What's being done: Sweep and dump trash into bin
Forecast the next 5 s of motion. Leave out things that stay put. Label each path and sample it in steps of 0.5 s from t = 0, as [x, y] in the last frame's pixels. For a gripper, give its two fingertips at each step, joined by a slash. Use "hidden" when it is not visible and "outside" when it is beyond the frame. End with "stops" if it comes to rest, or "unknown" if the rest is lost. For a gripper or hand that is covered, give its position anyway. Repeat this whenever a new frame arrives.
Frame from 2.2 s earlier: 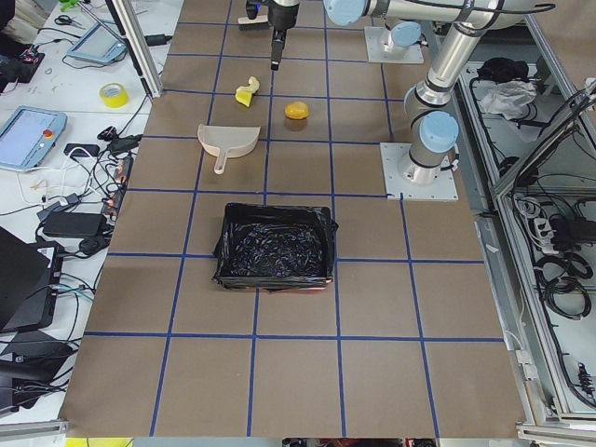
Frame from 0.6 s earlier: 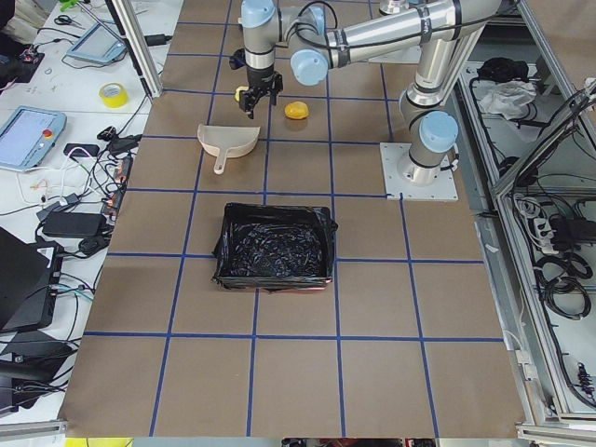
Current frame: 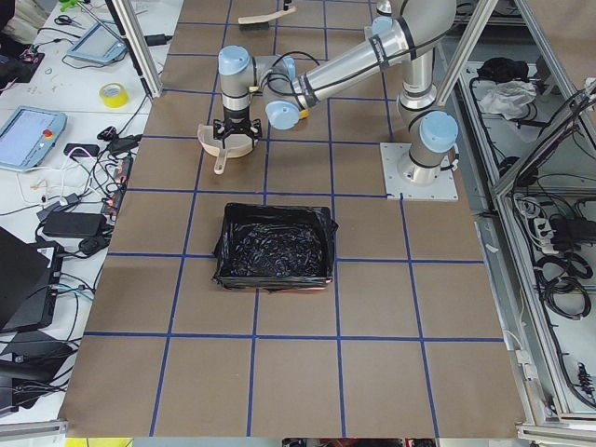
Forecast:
beige hand brush: [265, 19] [265, 19] [265, 19] [265, 19] [264, 16] [261, 15] [258, 21] [257, 33] [258, 46] [259, 58] [261, 68]
robot's left gripper: [226, 147]/[253, 146] [217, 160]/[242, 160] [215, 162]/[236, 163] [219, 163]/[229, 164] stops
robot's right gripper: [285, 12]/[279, 2] [285, 18]/[280, 10] [284, 20]/[280, 12] [284, 20]/[281, 15] [282, 19]/[281, 16] [279, 12]/[278, 9] [277, 19]/[277, 16] [275, 46]/[276, 43] [275, 54]/[276, 51] [278, 61]/[278, 58] [279, 69]/[280, 66]

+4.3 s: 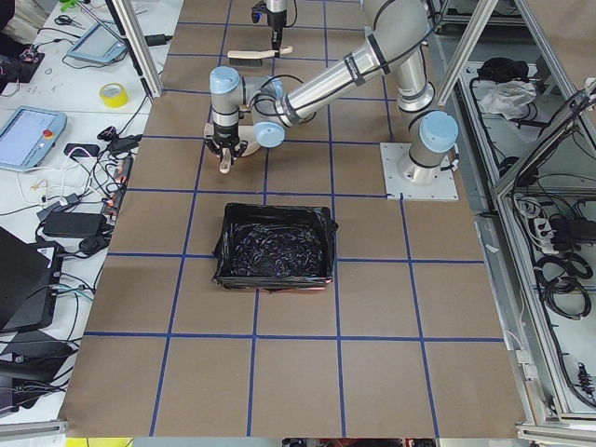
beige dustpan: [232, 142] [232, 142] [232, 142] [232, 142] [232, 142] [232, 142] [232, 142] [232, 142] [232, 142] [237, 142] [253, 140]
beige hand brush: [258, 55] [260, 65] [262, 75] [260, 84] [258, 92] [253, 102] [249, 108] [250, 112] [255, 116] [262, 112] [273, 94]
yellow sponge piece: hidden hidden hidden hidden hidden [210, 120] [209, 121] [208, 123] [209, 127] [215, 129] [230, 127]
robot's right gripper: [277, 58]/[278, 55] [278, 66]/[279, 63] [280, 78]/[281, 75] [279, 88]/[281, 85] [274, 98]/[275, 95] [271, 105]/[273, 102] [267, 109]/[268, 107] [264, 117]/[266, 115] [273, 126]/[275, 123] [280, 117]/[281, 114] [285, 87]/[287, 84]

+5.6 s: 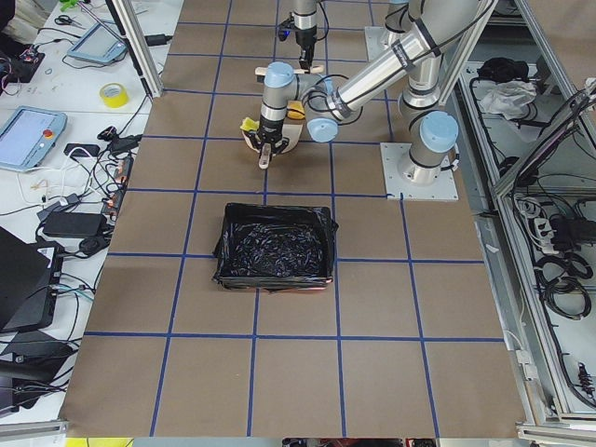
beige dustpan: [272, 139] [279, 139] [285, 140] [291, 141] [290, 141] [290, 141] [289, 141] [287, 140] [284, 140] [280, 146] [275, 156]
beige hand brush: [287, 74] [295, 82] [302, 91] [308, 99] [305, 106] [309, 112] [313, 117] [307, 110] [298, 101] [286, 78] [271, 46]
yellow sponge piece: [249, 125] [256, 125] [263, 126] [268, 127] [268, 127] [267, 127] [266, 128] [263, 127] [261, 125] [256, 132] [250, 145]
pale yellow curved pastry: [261, 128] [268, 128] [275, 128] [280, 129] [280, 129] [279, 129] [278, 129] [275, 129] [272, 129] [269, 138] [265, 154]
robot's left gripper: [261, 158]/[269, 160] [276, 158]/[284, 160] [281, 158]/[289, 160] [280, 158]/[289, 160] [280, 158]/[289, 160] [280, 158]/[288, 160] [279, 158]/[288, 160] [275, 157]/[284, 159] [273, 159]/[282, 161] [268, 159]/[277, 160] [256, 161]/[266, 160]
robot's right gripper: [307, 78]/[309, 74] [325, 83]/[326, 79] [332, 91]/[333, 87] [331, 102]/[332, 98] [327, 110]/[328, 107] [329, 118]/[330, 115] [335, 120]/[337, 117] [334, 118]/[335, 115] [323, 108]/[324, 104] [307, 78]/[308, 75] [284, 42]/[285, 38]

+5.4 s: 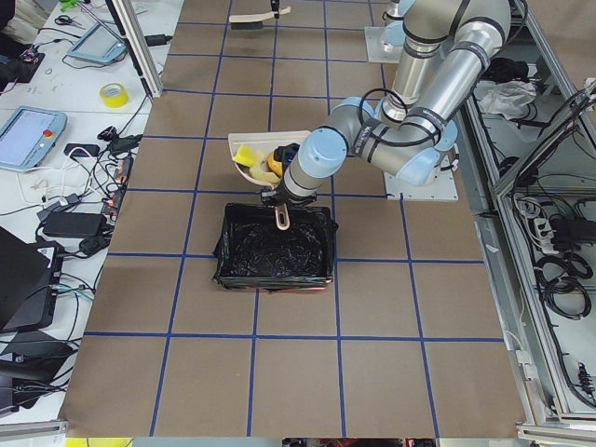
beige dustpan: [271, 166] [289, 212] [302, 246] [304, 254] [267, 228] [224, 185] [222, 149] [221, 114] [223, 123] [225, 131] [228, 139]
yellow sponge piece: [244, 156] [264, 203] [276, 239] [269, 251] [268, 259] stops
pale yellow curved pastry: [262, 169] [282, 212] [291, 243] [277, 247] [273, 252] stops
orange potato-shaped lump: [277, 162] [299, 205] [311, 235] [301, 237] [297, 238] stops
robot's left gripper: [273, 206]/[284, 206] [308, 262]/[321, 261] [310, 277]/[324, 276] [303, 271]/[318, 269] [265, 249]/[281, 249] [196, 172]/[209, 179] [187, 145]/[197, 152] [206, 145]/[216, 149] [214, 153]/[224, 155] [218, 155]/[227, 156] [219, 161]/[228, 161]

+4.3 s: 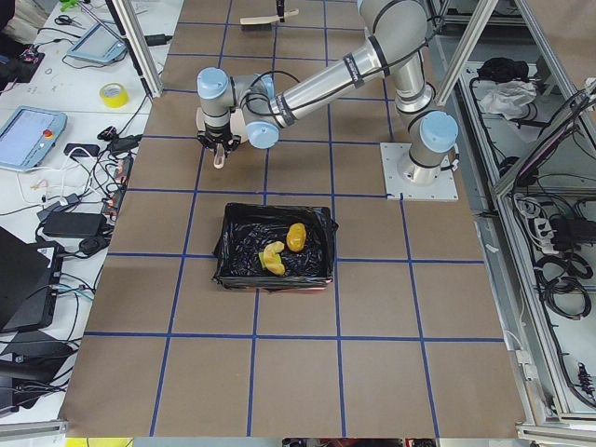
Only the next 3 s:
beige dustpan: [224, 129] [227, 136] [229, 142] stops
robot's left gripper: [217, 154]/[226, 155] [219, 160]/[228, 161] [219, 161]/[228, 161] [215, 148]/[234, 149] [222, 111]/[242, 111] [260, 90]/[278, 81] [280, 82]/[287, 64]
robot's right gripper: [282, 24]/[282, 17] [280, 23]/[280, 15] outside outside outside outside outside

